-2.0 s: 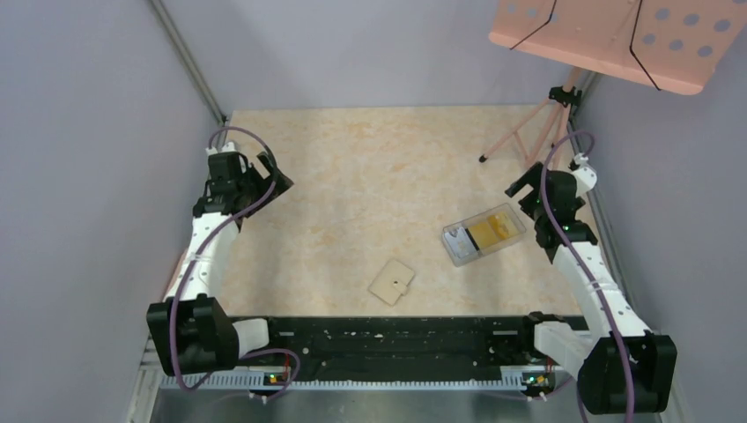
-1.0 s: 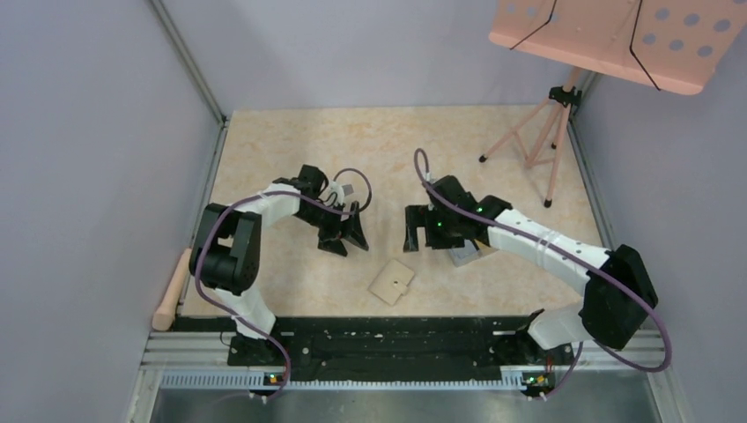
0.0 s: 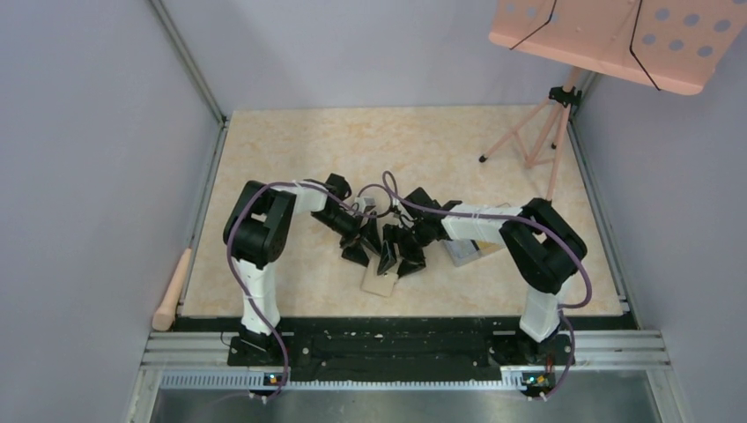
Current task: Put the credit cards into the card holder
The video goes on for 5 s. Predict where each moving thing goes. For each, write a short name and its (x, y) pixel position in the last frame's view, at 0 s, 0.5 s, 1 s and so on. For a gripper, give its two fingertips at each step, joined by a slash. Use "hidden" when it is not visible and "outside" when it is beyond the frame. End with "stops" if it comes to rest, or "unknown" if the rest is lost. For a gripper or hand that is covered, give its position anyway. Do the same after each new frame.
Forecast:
beige card holder: (382, 276) (375, 249) (374, 250) (370, 234) (370, 207) (370, 199) (369, 199) (366, 196) (365, 190) (365, 189) (364, 198)
robot's left gripper: (371, 265)/(385, 256) (356, 241)/(375, 230) (362, 252)/(375, 242) (359, 241)/(368, 233) (359, 203)/(359, 202) (359, 195)/(359, 195) (358, 199)/(358, 199) (354, 209)/(361, 201) (357, 203)/(361, 196) (360, 197)/(360, 197) (360, 207)/(360, 207)
robot's right gripper: (379, 271)/(396, 275) (377, 234)/(395, 239) (376, 239)/(388, 244) (380, 231)/(380, 231) (378, 192)/(378, 192) (375, 181)/(387, 188) (374, 190)/(378, 193) (374, 183)/(374, 183) (375, 177)/(375, 177) (374, 173)/(375, 174) (371, 179)/(390, 187)

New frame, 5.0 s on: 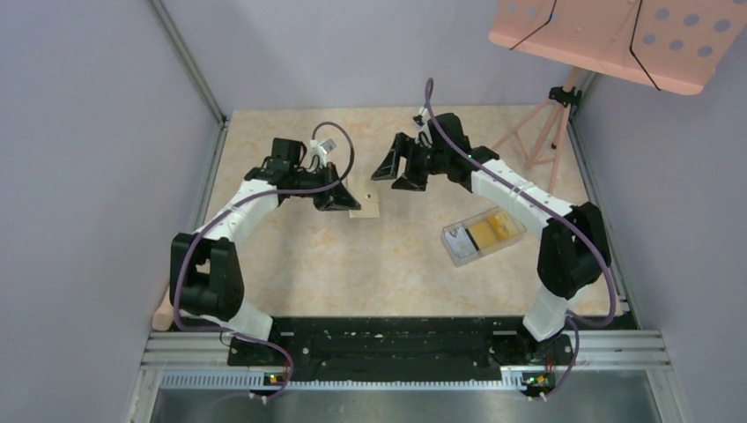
beige card holder: (364, 197) (364, 209) (364, 210) (363, 210) (363, 211) (362, 214) (360, 216) (353, 201) (362, 205) (373, 213) (377, 225)
robot's left gripper: (359, 206)/(359, 206) (358, 216)/(358, 216) (359, 218)/(359, 218) (359, 218)/(359, 218) (358, 219)/(358, 219) (357, 221)/(357, 221) (350, 221)/(362, 218) (329, 185)/(350, 189) (318, 180)/(341, 187) (350, 188)/(362, 202) (367, 193)/(375, 212)
robot's right gripper: (373, 178)/(391, 186) (365, 207)/(380, 211) (377, 210)/(386, 210) (396, 215)/(409, 215) (376, 206)/(387, 207) (377, 215)/(384, 215) (377, 216)/(378, 216) (364, 199)/(365, 199) stops

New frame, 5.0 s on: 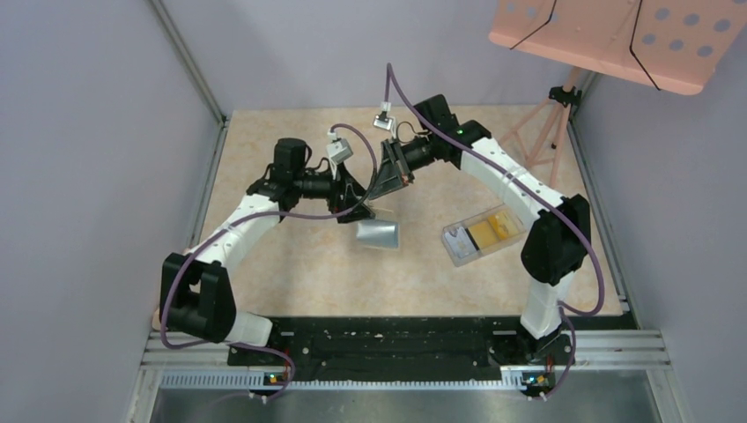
beige card holder: (377, 226) (375, 223) (380, 212) (373, 217) (369, 216) (374, 222) (377, 226) (377, 226) (379, 218) (381, 203) (384, 199)
robot's left gripper: (367, 193)/(374, 213) (363, 196)/(370, 217) (369, 203)/(371, 218) (374, 208)/(378, 221) (379, 212)/(382, 219) (379, 216)/(379, 216) (379, 222)/(379, 222) (379, 221)/(379, 221) (343, 186)/(364, 206) (323, 197)/(352, 203) (340, 216)/(361, 221)
robot's right gripper: (369, 197)/(369, 197) (371, 196)/(371, 196) (378, 189)/(378, 189) (377, 195)/(377, 195) (373, 191)/(373, 191) (376, 186)/(381, 189) (386, 192)/(394, 194) (376, 211)/(379, 211) (378, 201)/(378, 201) (383, 188)/(383, 188) (386, 185)/(386, 185)

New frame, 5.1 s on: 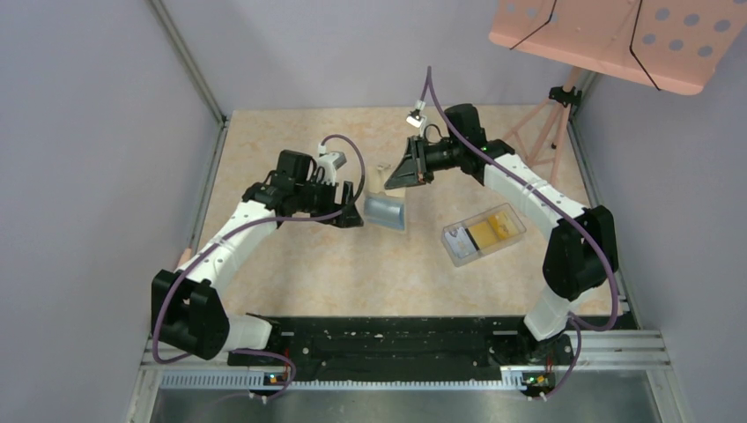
beige card holder: (385, 199) (385, 200) (386, 203) (388, 207) (388, 211) (382, 204) (381, 200) (379, 201) (374, 207) (369, 221) (368, 230)
robot's left gripper: (342, 217)/(362, 222) (346, 211)/(365, 216) (338, 207)/(360, 211) (349, 210)/(367, 214) (357, 204)/(373, 208) (365, 205)/(377, 209) (364, 197)/(375, 198) (373, 201)/(375, 201) (370, 200)/(370, 200) (366, 214)/(366, 214) (365, 220)/(365, 220)
robot's right gripper: (386, 185)/(386, 185) (386, 187)/(386, 187) (387, 190)/(387, 190) (387, 194)/(387, 194) (388, 193)/(389, 194) (384, 187)/(384, 187) (384, 186)/(384, 186) (384, 187)/(384, 187) (382, 183)/(389, 189) (385, 192)/(401, 192) (377, 205)/(398, 197)

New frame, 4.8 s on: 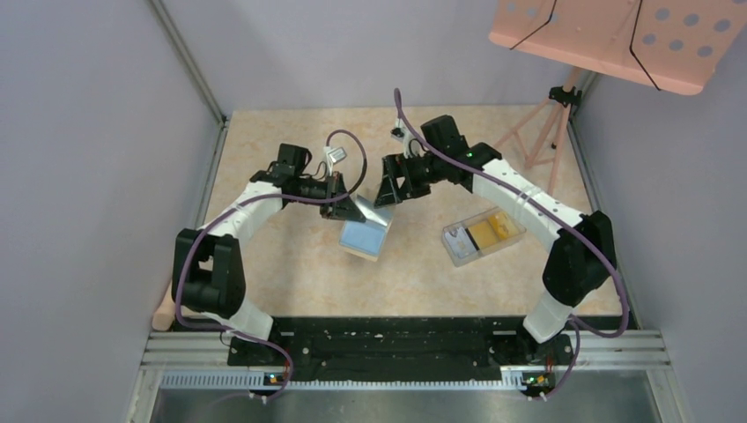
beige card holder: (368, 228) (368, 234) (367, 236) (366, 235) (369, 236) (373, 238) (373, 232) (366, 226) (355, 232) (357, 246) (356, 246)
robot's left gripper: (365, 218)/(365, 218) (365, 223)/(365, 223) (365, 225)/(365, 225) (365, 224)/(365, 224) (367, 223)/(367, 223) (370, 230)/(370, 230) (369, 228)/(370, 228) (332, 197)/(350, 196) (328, 194)/(347, 192) (334, 201)/(352, 198) (345, 221)/(360, 216)
robot's right gripper: (376, 205)/(395, 198) (376, 212)/(397, 203) (375, 215)/(395, 206) (376, 219)/(396, 209) (380, 221)/(401, 209) (375, 224)/(392, 216) (379, 217)/(379, 217) (372, 210)/(373, 210) (359, 226)/(359, 226) (359, 229)/(382, 237) (390, 211)/(420, 215)

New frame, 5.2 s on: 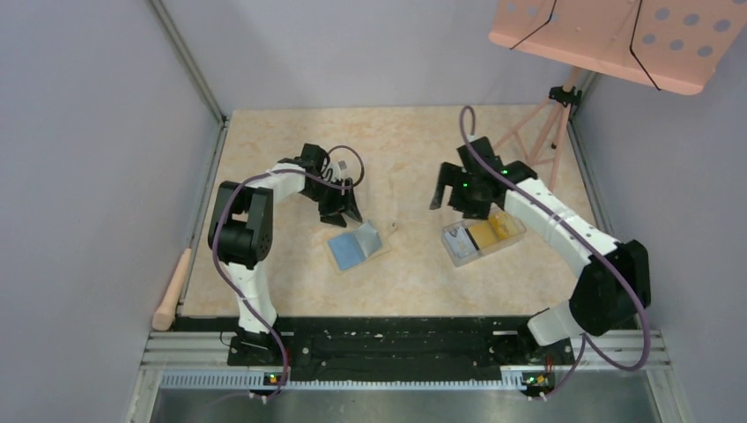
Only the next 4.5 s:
beige card holder: (356, 247) (357, 251) (358, 256) (358, 256) (359, 258) stops
clear plastic box of cards: (483, 234) (483, 234) (483, 233) (476, 222) (456, 202) (418, 195) (376, 202) (354, 207) stops
robot's left gripper: (346, 225)/(361, 220) (356, 234)/(368, 230) (351, 237)/(364, 234) (350, 232)/(363, 229) (357, 232)/(369, 229) (360, 242)/(372, 240) (354, 202)/(367, 199) (359, 207)/(368, 203) stops
robot's right gripper: (432, 207)/(463, 215) (502, 206)/(532, 218) (515, 221)/(525, 224) (511, 218)/(514, 219) (494, 208)/(495, 209) (452, 195)/(452, 195) (408, 200)/(409, 200) (380, 204)/(388, 206) stops

